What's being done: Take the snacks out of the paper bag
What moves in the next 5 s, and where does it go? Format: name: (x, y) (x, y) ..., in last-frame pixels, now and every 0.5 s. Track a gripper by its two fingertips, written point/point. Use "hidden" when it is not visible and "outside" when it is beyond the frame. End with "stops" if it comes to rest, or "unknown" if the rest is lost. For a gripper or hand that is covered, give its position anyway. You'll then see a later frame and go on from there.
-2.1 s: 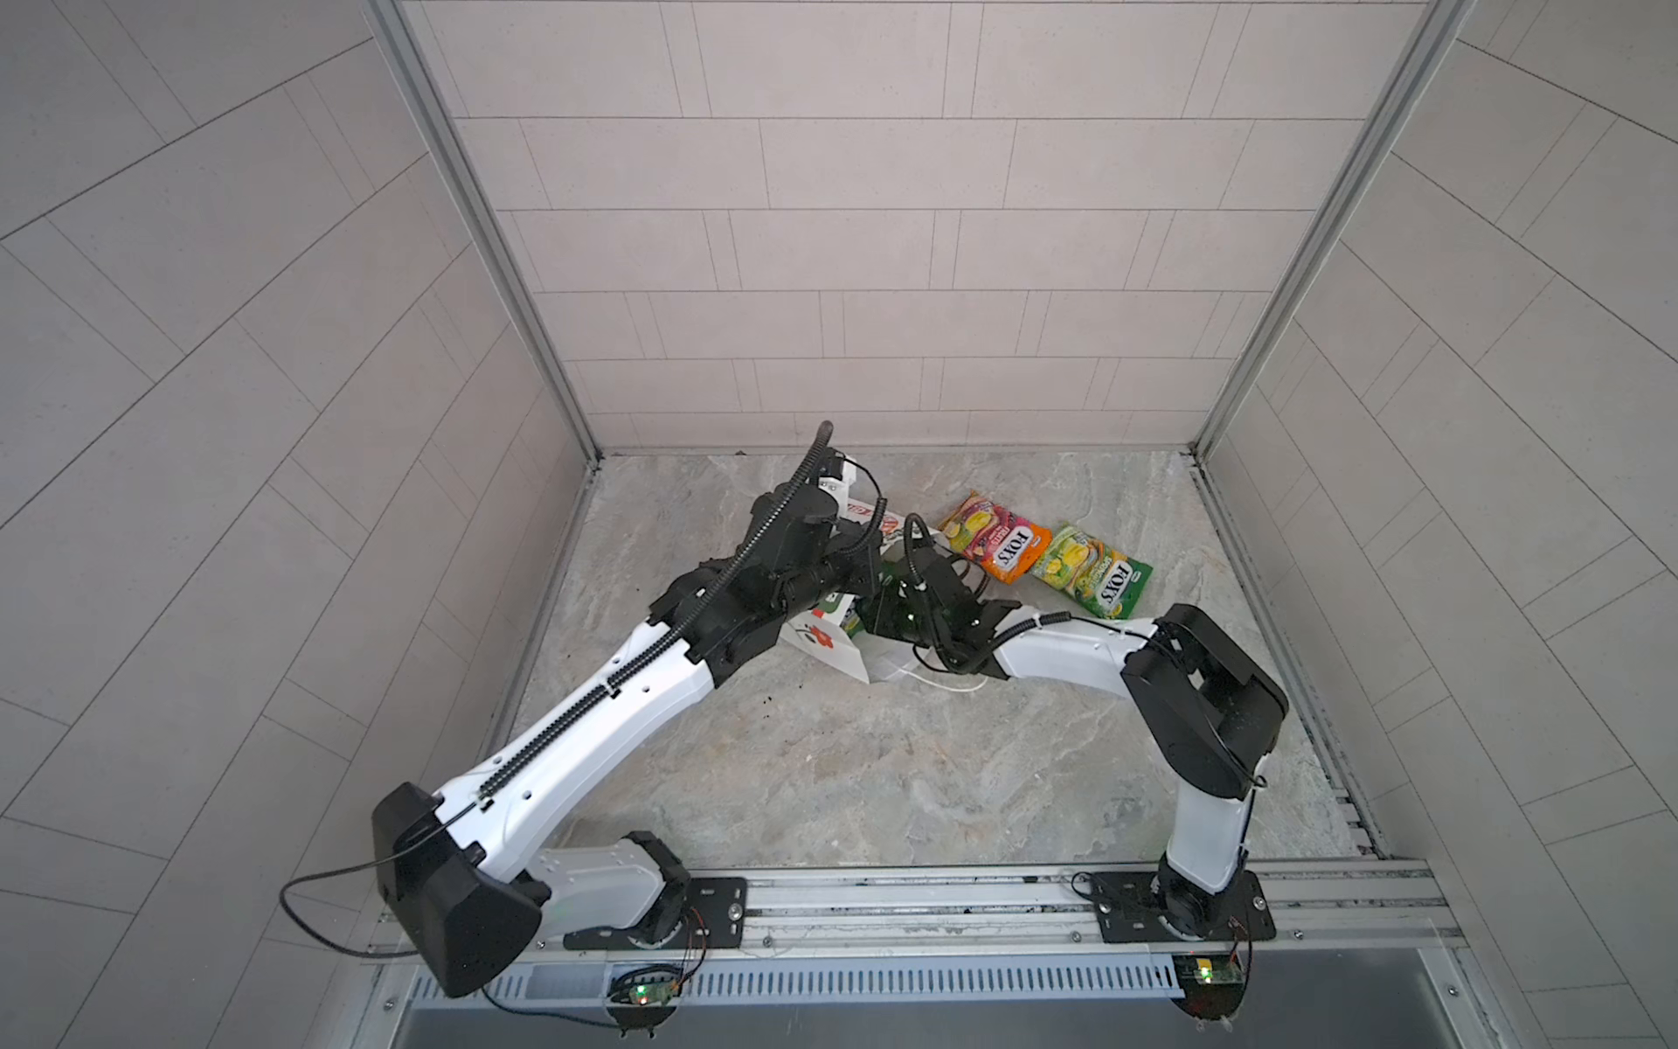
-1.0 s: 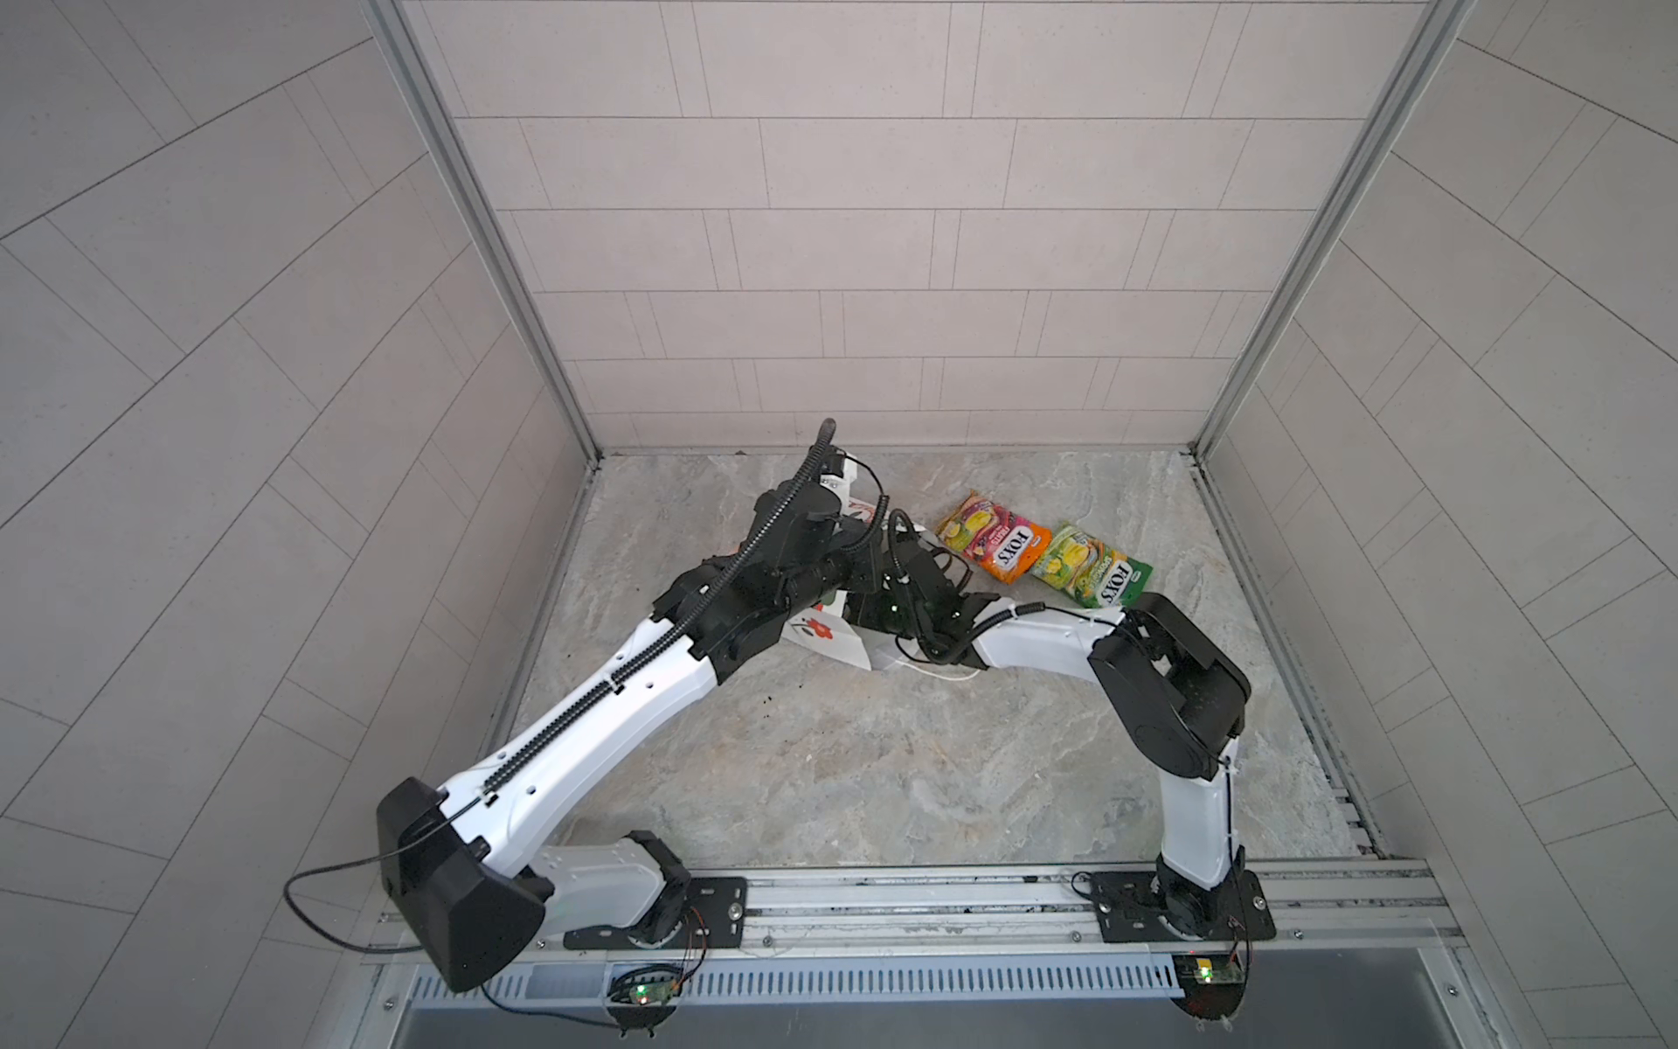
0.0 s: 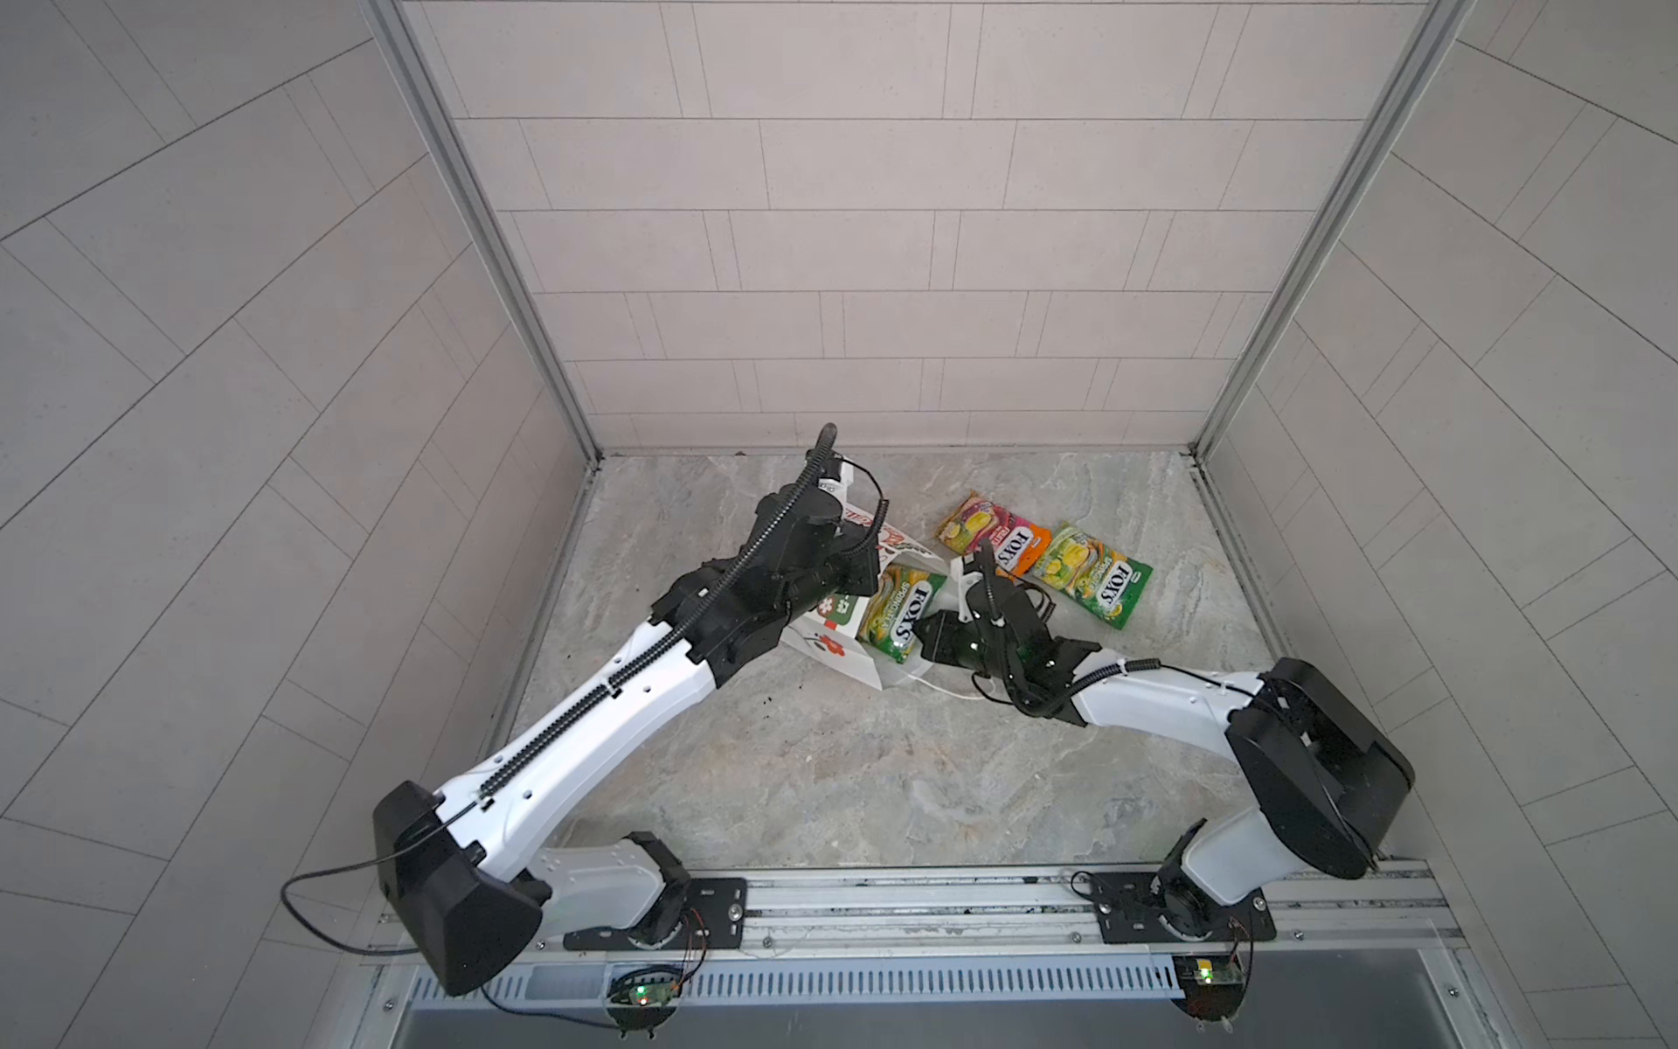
yellow-green Fox's candy packet: (899, 611) (894, 629) (889, 632) (894, 634) (915, 632) (978, 597) (1046, 585) (986, 598) (978, 596) stops
right gripper: (915, 624)/(915, 632) (907, 632)/(907, 640) (891, 627)/(891, 635) (901, 624)/(901, 632) (933, 622)/(933, 629) (999, 600)/(999, 608) (1059, 582)/(1059, 590) (999, 590)/(999, 598) (991, 590)/(992, 599) (983, 590)/(985, 600) (972, 593)/(977, 606)

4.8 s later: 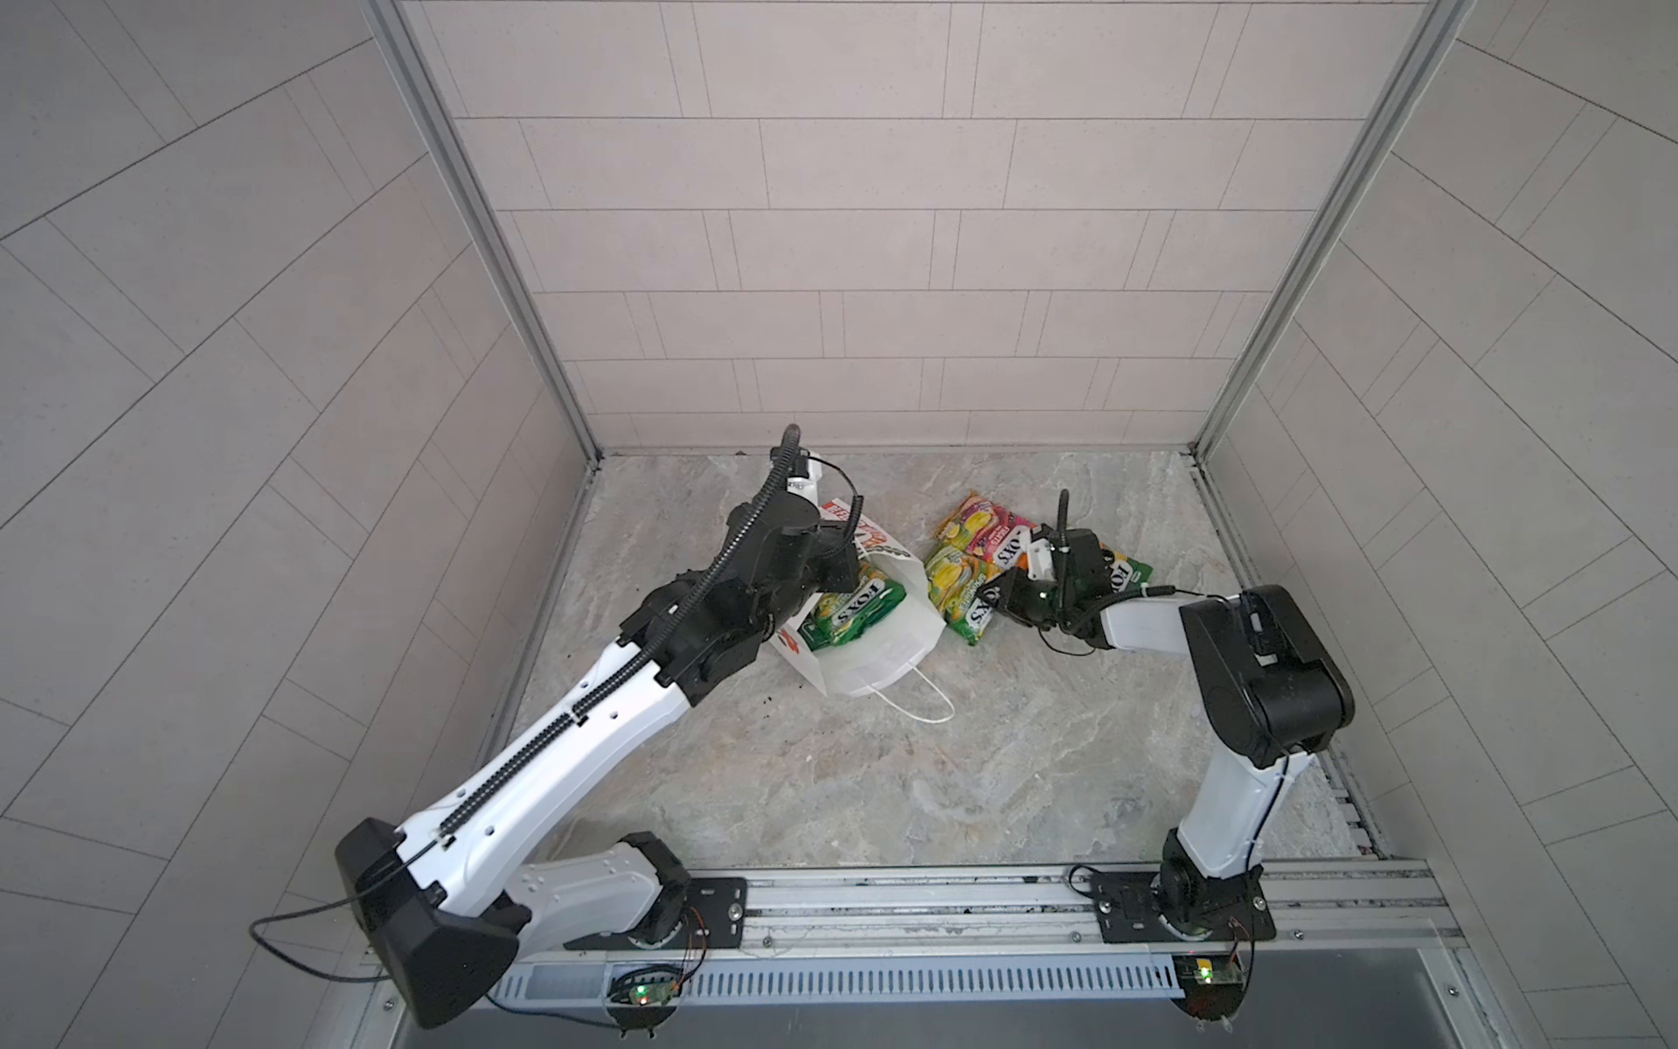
yellow-green Fox's candy packet: (855, 608) (858, 611) (861, 614) (868, 614) (871, 614) (874, 610) (876, 606) hidden hidden (878, 601) (889, 601)
left gripper: (844, 561)/(849, 566) (853, 558)/(858, 564) (863, 555)/(868, 560) (876, 551)/(881, 556) (878, 548)/(884, 553) (878, 548)/(884, 553) (878, 548)/(884, 553) (878, 548)/(883, 553) (873, 549)/(878, 554) (860, 553)/(865, 558) (855, 558)/(861, 563)
right gripper: (978, 590)/(981, 601) (962, 597)/(970, 614) (938, 611)/(952, 632) (881, 650)/(902, 671) (863, 637)/(881, 661) (862, 621)/(874, 647) (857, 606)/(867, 630) (854, 599)/(861, 620) (854, 604)/(856, 614) (863, 605)/(864, 614) (880, 600)/(880, 607)

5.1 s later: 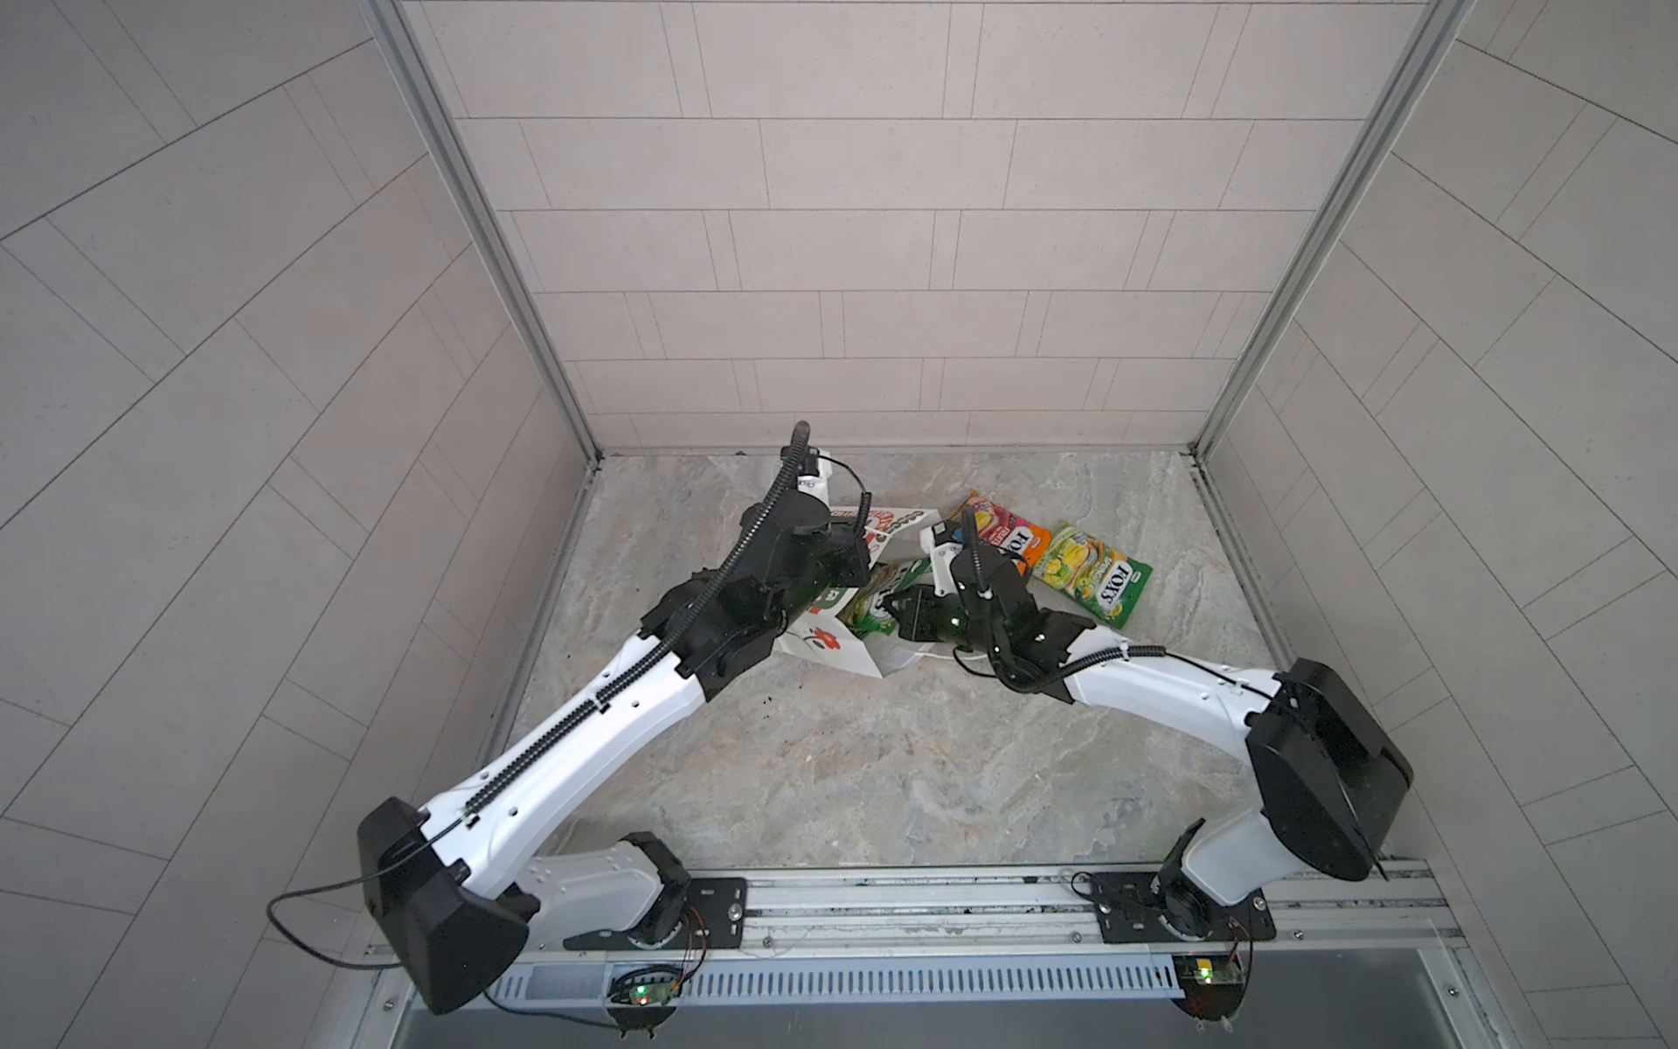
yellow-green Fox's candy packet: (891, 601) (909, 592) (933, 583) (974, 566) (1048, 542) (1095, 586) (1050, 611) (1046, 605) (1046, 625) stops
right gripper: (884, 598)/(884, 606) (898, 588)/(898, 596) (918, 572)/(918, 580) (956, 541)/(956, 549) (1039, 515)/(1039, 522) (1083, 568)/(1083, 576) (1043, 606)/(1043, 614) (1044, 611)/(1044, 618) (1065, 631)/(1065, 639) (1069, 632)/(1072, 649) (1047, 609)/(1065, 640)

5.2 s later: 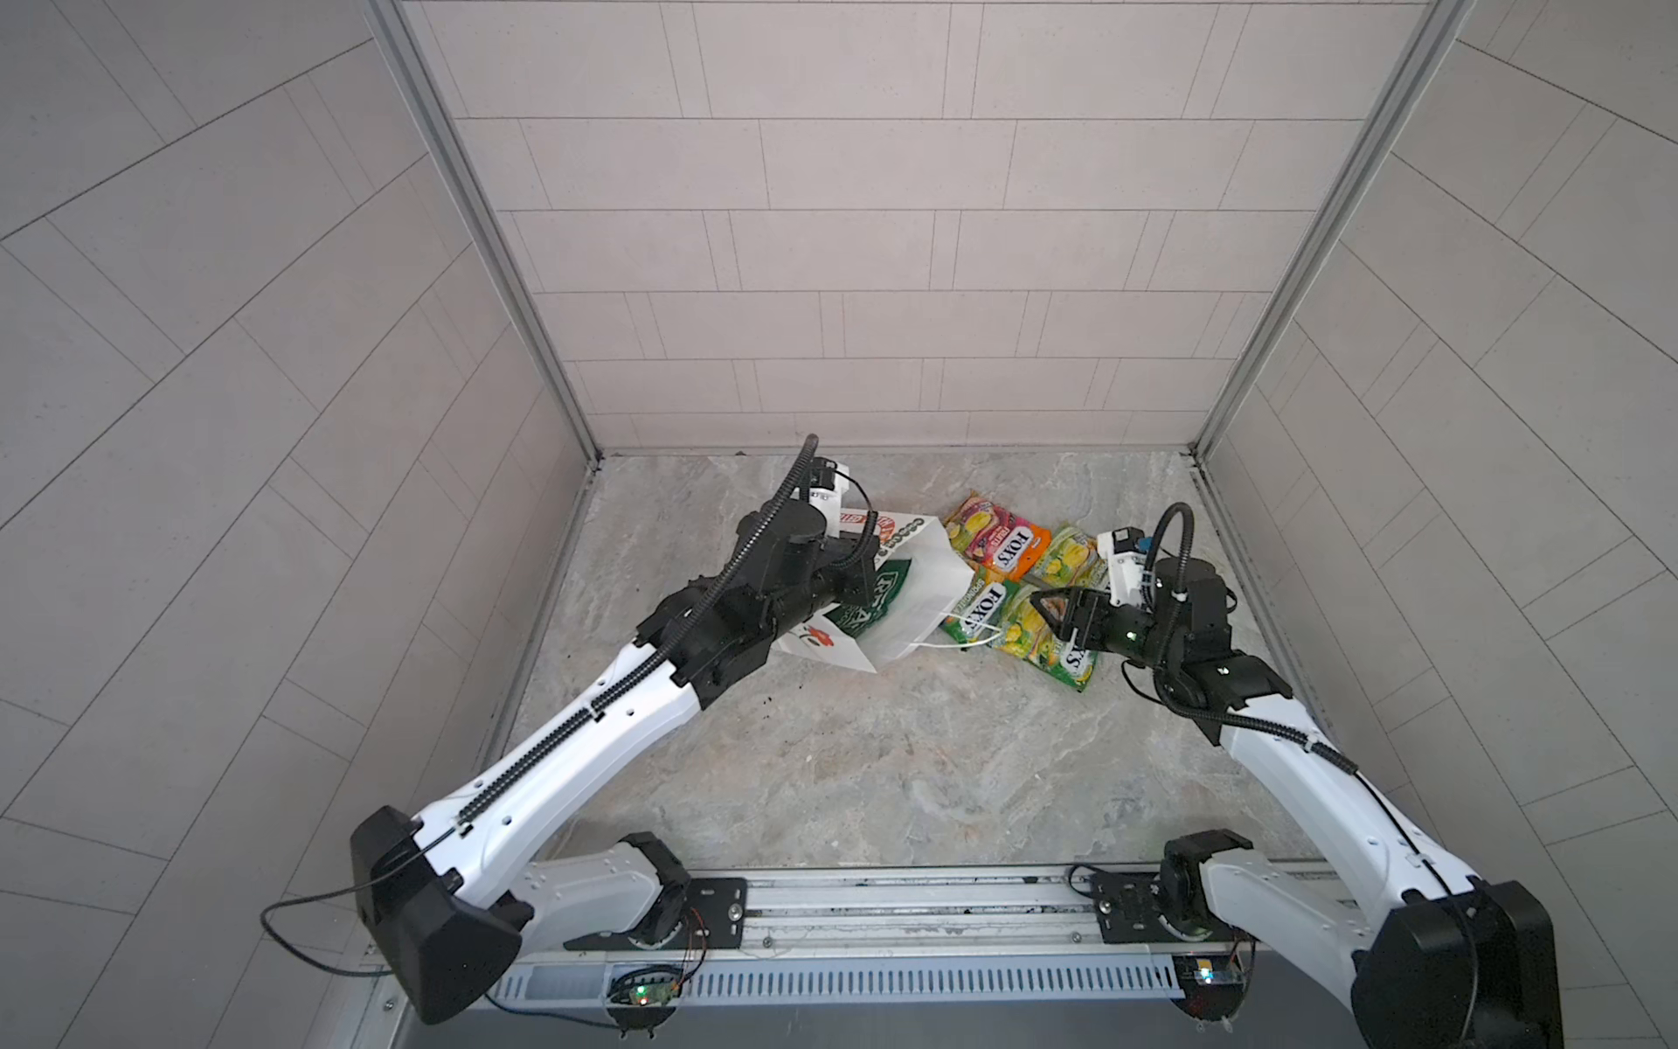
right gripper: (1030, 595)/(1057, 632) (923, 595)/(960, 635) (888, 639)/(923, 669) (876, 645)/(903, 672) (870, 631)/(888, 659) (866, 619)/(880, 645) (865, 616)/(874, 632) (873, 610)/(877, 619) (885, 587)/(885, 595) (893, 574)/(893, 582) (894, 549)/(894, 556)

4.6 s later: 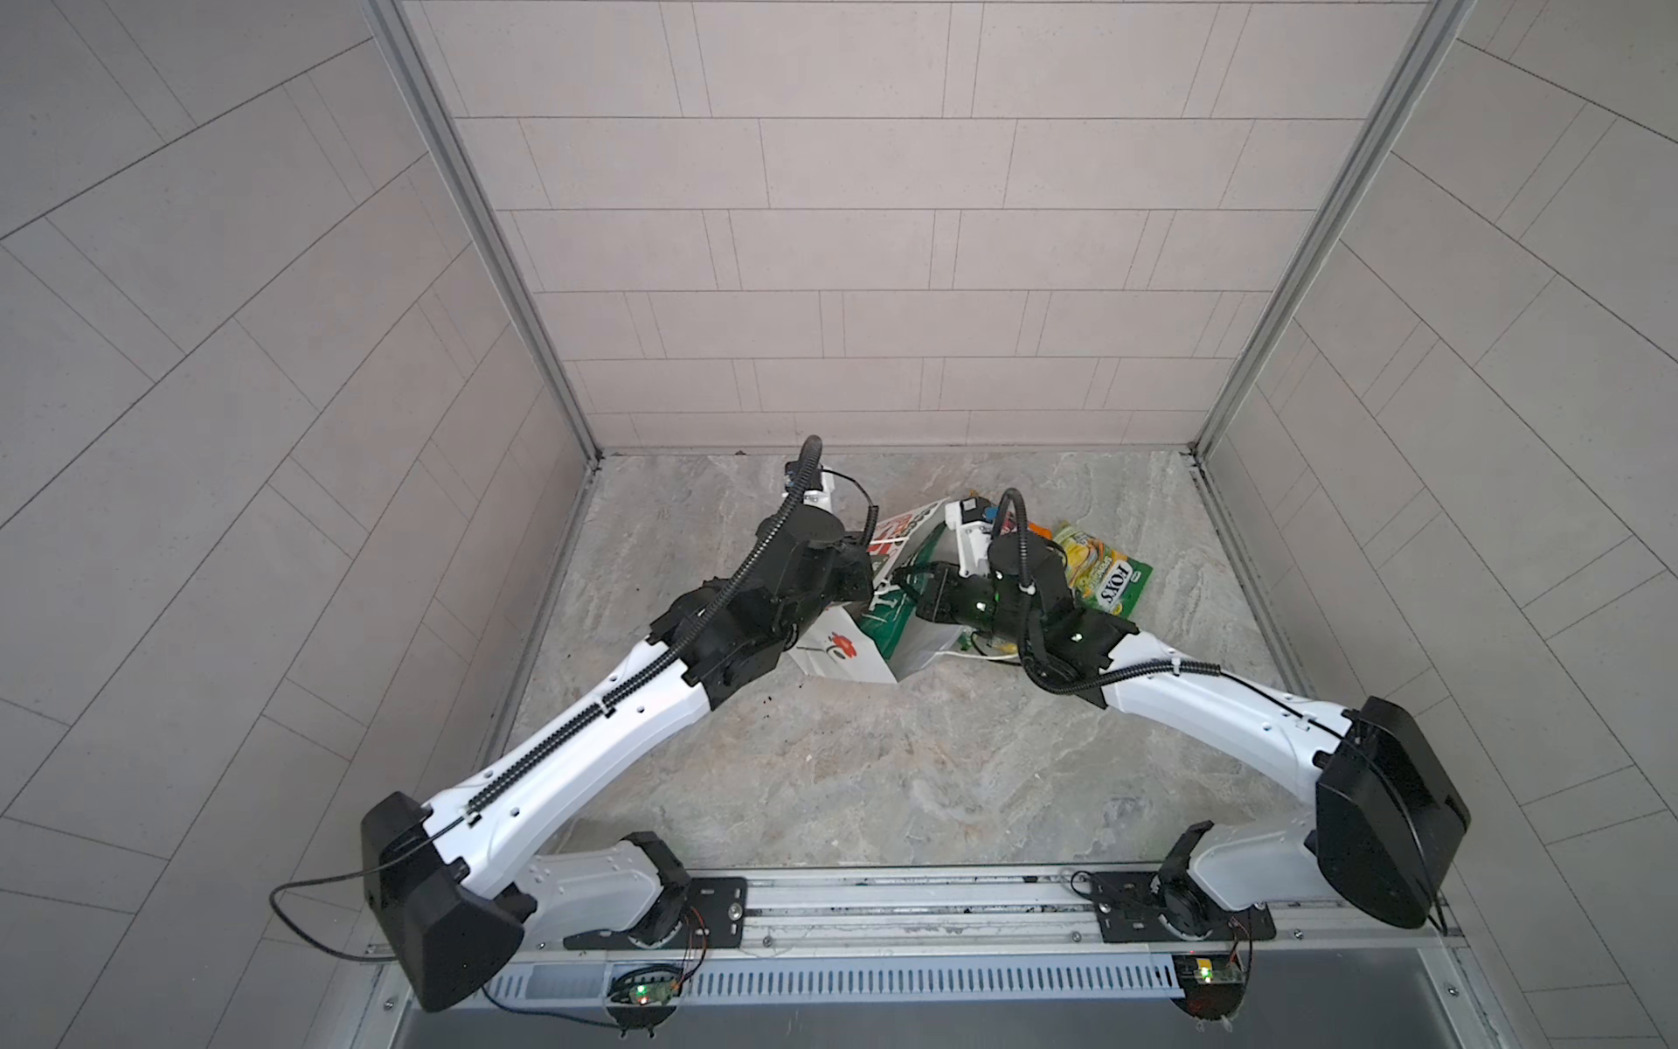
white paper bag with flower print: (868, 593) (878, 590) (886, 585) (902, 585) (902, 591) (897, 593) (904, 580) (923, 585) (907, 591) (869, 577) (851, 569)
large dark green crisp bag: (884, 590) (889, 574) (894, 561) (902, 548) (888, 526) (878, 503) (880, 479) (909, 446) (949, 425) (1008, 407) (1051, 452)
left gripper: (860, 577)/(865, 582) (852, 572)/(857, 577) (839, 566)/(844, 572) (810, 551)/(815, 556) (822, 553)/(827, 559) (826, 553)/(831, 559) (824, 553)/(829, 559) (809, 553)/(814, 559) (789, 550)/(794, 555) (771, 542)/(776, 547) (772, 513)/(777, 518)
right gripper: (894, 572)/(894, 580) (894, 543)/(894, 551) (897, 527)/(897, 535) (899, 509)/(899, 517) (889, 472)/(889, 479) (876, 438)/(876, 446) (881, 404)/(879, 412) (925, 362)/(922, 370) (983, 339)/(979, 347) (1029, 342)/(1024, 350) (1072, 381)/(1067, 389)

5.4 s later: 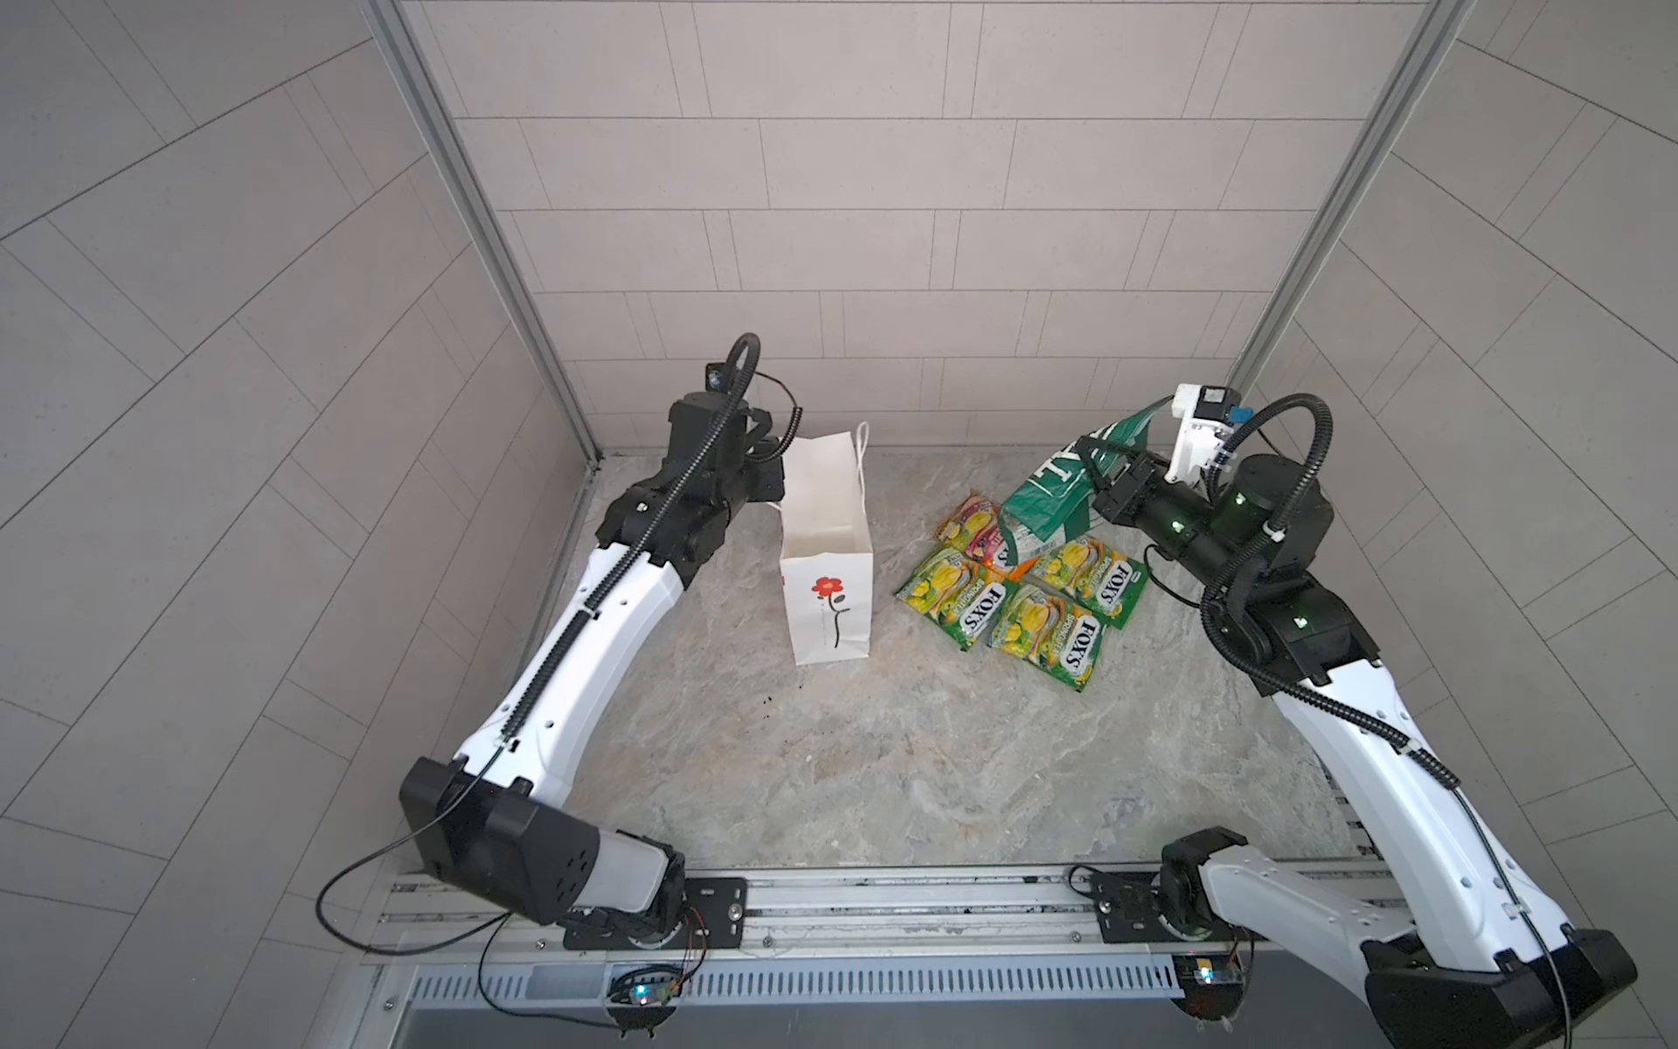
large dark green crisp bag: (1072, 488) (1025, 593) (999, 623) (973, 654) (947, 684) (961, 708) (970, 714) stops
left gripper: (776, 477)/(781, 483) (787, 469)/(792, 475) (786, 470)/(791, 476) (785, 471)/(790, 476) (784, 472)/(789, 477) (782, 472)/(788, 477) (780, 464)/(785, 484) (788, 452)/(791, 489) (781, 446)/(783, 490) (739, 447)/(748, 489) (698, 448)/(712, 488)
right gripper: (1080, 438)/(1078, 446) (1038, 535)/(1036, 543) (1016, 581)/(1014, 589) (993, 628)/(992, 636) (970, 674)/(970, 682) (1010, 707)/(1010, 715) (1027, 710)/(1030, 727) (1033, 705)/(1041, 736) (1048, 691)/(1056, 727) (1078, 660)/(1080, 697) (1108, 630)/(1104, 667)

